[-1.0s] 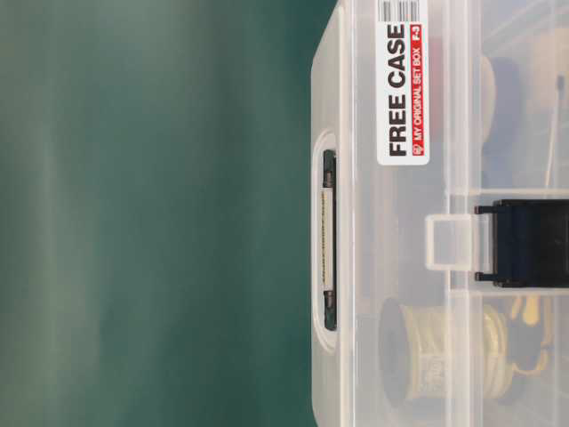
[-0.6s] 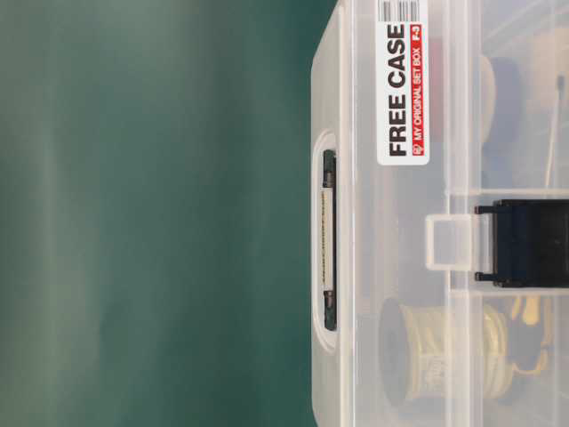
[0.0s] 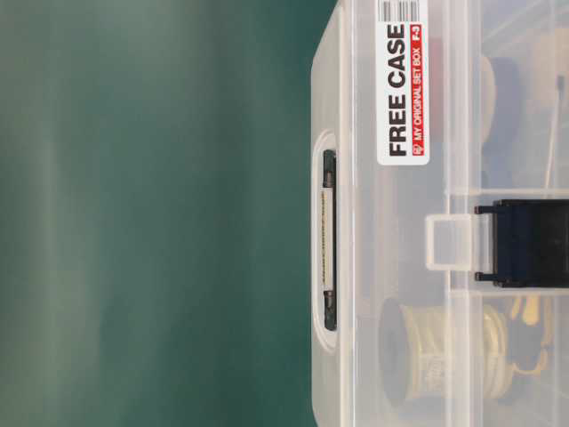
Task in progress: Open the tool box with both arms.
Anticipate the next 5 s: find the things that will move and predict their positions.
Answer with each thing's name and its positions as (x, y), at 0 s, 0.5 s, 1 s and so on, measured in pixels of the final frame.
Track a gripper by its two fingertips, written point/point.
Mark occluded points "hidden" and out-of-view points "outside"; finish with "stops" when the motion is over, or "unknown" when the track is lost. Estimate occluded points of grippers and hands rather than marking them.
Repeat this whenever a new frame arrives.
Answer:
translucent toolbox lid: (382, 237) (382, 237) (382, 236) (380, 234) (353, 230) (294, 228) (279, 231) (278, 234) (288, 233) (302, 232) (309, 231)
left gripper: outside outside outside outside outside outside outside outside (271, 404)/(108, 425) (279, 393)/(114, 425) outside
right gripper: outside outside outside outside outside outside outside (260, 49)/(89, 0) (271, 61)/(98, 1) (280, 64)/(109, 5) (274, 20)/(107, 1)

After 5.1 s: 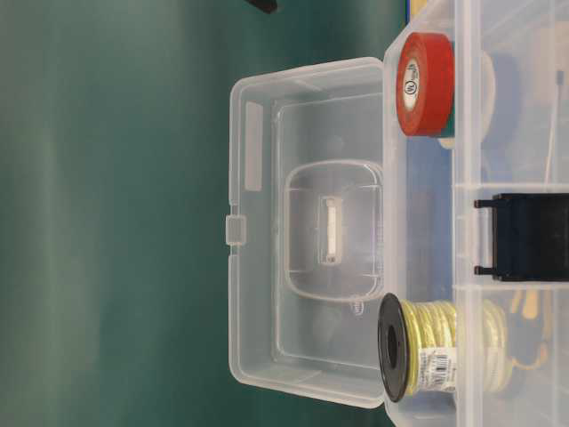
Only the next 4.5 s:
right gripper: (273, 12)/(107, 0) (273, 5)/(107, 0) (287, 8)/(120, 0) outside outside outside outside outside outside outside

